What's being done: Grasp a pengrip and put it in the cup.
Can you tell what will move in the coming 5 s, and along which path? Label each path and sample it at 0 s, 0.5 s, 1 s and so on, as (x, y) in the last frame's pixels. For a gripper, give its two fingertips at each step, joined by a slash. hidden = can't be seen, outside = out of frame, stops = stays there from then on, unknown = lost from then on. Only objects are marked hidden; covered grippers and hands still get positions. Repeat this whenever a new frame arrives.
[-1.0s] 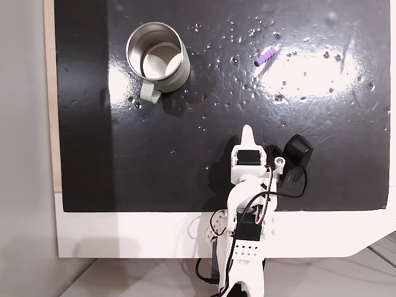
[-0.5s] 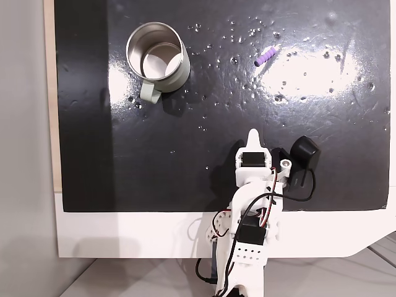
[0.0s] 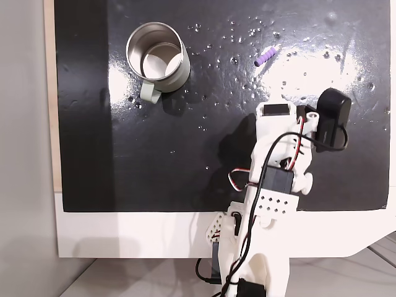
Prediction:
gripper: (278, 95)/(278, 93) (253, 65)/(249, 46) (270, 61)/(269, 41) (272, 63)/(271, 44) (271, 65)/(270, 51) (271, 62)/(271, 61) (272, 63)/(272, 62) (268, 36)/(268, 36) (214, 18)/(214, 17) (156, 30)/(155, 29) (152, 36)/(149, 32)

